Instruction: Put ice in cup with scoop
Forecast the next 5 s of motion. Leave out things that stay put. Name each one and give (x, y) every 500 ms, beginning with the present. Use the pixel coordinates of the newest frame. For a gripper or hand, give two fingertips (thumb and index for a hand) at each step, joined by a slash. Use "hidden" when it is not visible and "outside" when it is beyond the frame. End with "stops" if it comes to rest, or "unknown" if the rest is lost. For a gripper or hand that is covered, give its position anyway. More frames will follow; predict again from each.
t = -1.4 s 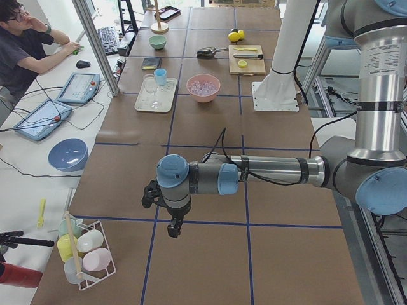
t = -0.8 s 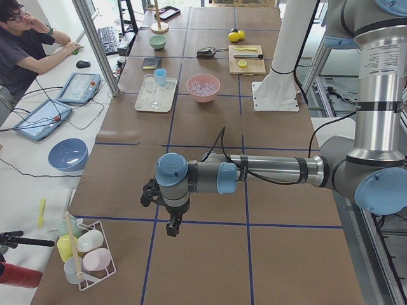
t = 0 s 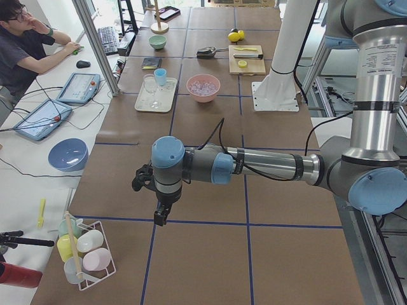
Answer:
hand on the left: (27, 22)/(25, 16) (27, 22)/(25, 16) (27, 22)/(25, 16) (27, 22)/(25, 16) (27, 22)/(25, 16) (27, 22)/(25, 16) (28, 23)/(26, 16) (28, 23)/(26, 17) (28, 23)/(26, 17) (31, 23)/(28, 17) (42, 26)/(38, 19)
robot's left gripper: (164, 223)/(175, 201) (148, 205)/(163, 186) (143, 184)/(160, 169) (150, 155)/(169, 148) (166, 128)/(185, 125) (182, 113)/(199, 111) (192, 105)/(207, 105) (195, 105)/(210, 105) stops
robot's right gripper: (211, 5)/(210, 0) (210, 4)/(209, 0) (209, 5)/(208, 0) (209, 5)/(208, 1) (209, 5)/(208, 1) (209, 5)/(207, 0) (207, 8)/(205, 3) (206, 11)/(204, 7) (205, 15)/(205, 11) (210, 27)/(211, 23) (218, 42)/(218, 37)

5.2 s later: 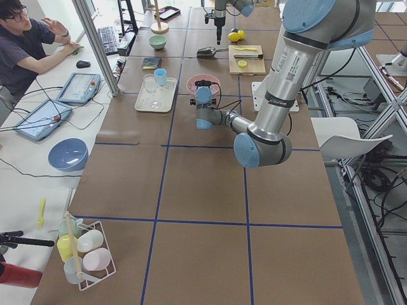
metal scoop: (209, 51) (209, 51) (209, 51) (209, 51) (209, 51) (208, 51) (207, 50) (202, 50) (197, 50) (201, 56) (205, 61)
hand on the left: (47, 27)/(42, 20) (41, 26)/(37, 19) (35, 25)/(32, 18) (30, 25)/(28, 18) stops
robot's right gripper: (219, 46)/(220, 40) (222, 51)/(222, 45) (225, 54)/(225, 49) (226, 54)/(226, 51) (226, 55)/(226, 52) (227, 54)/(227, 53) (225, 53)/(225, 51) (217, 49)/(216, 47) (215, 45)/(213, 43) (217, 40)/(214, 38) (221, 45)/(219, 43)

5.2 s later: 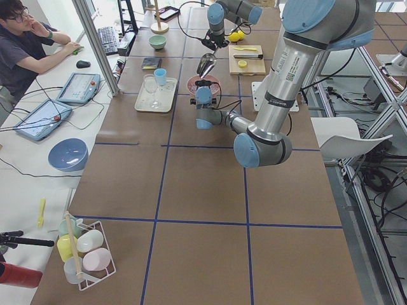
metal scoop: (207, 64) (209, 67) (209, 70) (208, 73) (207, 77) (206, 79) (205, 78) (204, 76) (201, 72) (197, 66) (189, 61)
robot's right gripper: (222, 48)/(219, 47) (223, 48)/(220, 47) (222, 50)/(219, 49) (223, 52)/(220, 51) (221, 57)/(218, 56) (218, 63)/(215, 62) (217, 65)/(214, 64) (215, 65)/(212, 63) (213, 66)/(211, 64) (211, 59)/(209, 58) (206, 50)/(204, 48)

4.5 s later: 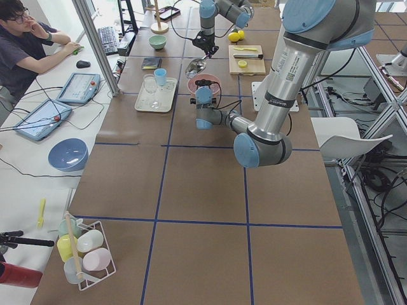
metal scoop: (196, 66) (188, 61) (180, 55) (171, 50) (170, 51) (170, 52) (169, 52) (169, 52) (169, 52) (169, 51) (169, 47)
robot's right gripper: (211, 59)/(208, 57) (205, 49)/(204, 48) (202, 46)/(201, 44) (194, 48)/(193, 46) (190, 49)/(189, 46) (189, 44)/(188, 41) (187, 39)/(185, 37) stops

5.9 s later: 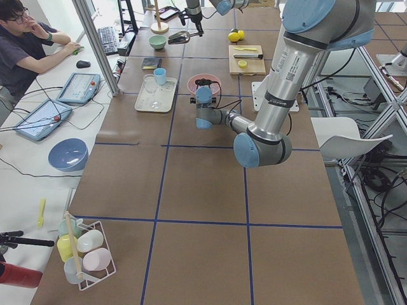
metal scoop: (181, 37) (189, 40) (197, 42) (205, 44) (208, 50) stops
hand on the left: (27, 24)/(24, 17) (28, 25)/(26, 19) (29, 25)/(28, 21) (31, 26)/(29, 22) (31, 27)/(30, 22) (32, 27)/(30, 22) (32, 27)/(30, 22) (32, 27)/(30, 22) (32, 28)/(29, 24) (32, 29)/(27, 25) (31, 30)/(25, 26)
robot's left gripper: (195, 101)/(210, 102) (195, 101)/(210, 102) (195, 102)/(210, 102) (195, 101)/(210, 102) (195, 102)/(210, 102) (195, 102)/(210, 102) (195, 102)/(210, 102) (195, 102)/(210, 102) (194, 102)/(208, 103) (189, 104)/(203, 104) (177, 108)/(193, 107)
robot's right gripper: (202, 38)/(201, 35) (213, 39)/(213, 37) (220, 39)/(220, 38) (224, 47)/(224, 46) (226, 53)/(226, 51) (227, 54)/(227, 52) (227, 54)/(226, 52) (224, 56)/(224, 50) (209, 47)/(209, 40) (199, 30)/(198, 23) (203, 12)/(200, 6)

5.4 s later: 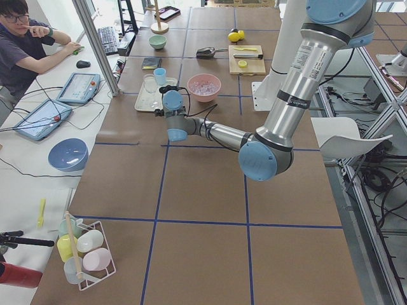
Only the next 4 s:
hand on the left: (31, 31)/(24, 27) (32, 30)/(26, 25) (33, 29)/(29, 24) (33, 27)/(30, 22) stops
robot's left gripper: (161, 115)/(177, 113) (135, 140)/(153, 134) (122, 175)/(137, 159) (130, 196)/(141, 176) (151, 215)/(160, 194) (154, 212)/(162, 190) (155, 209)/(164, 187) stops

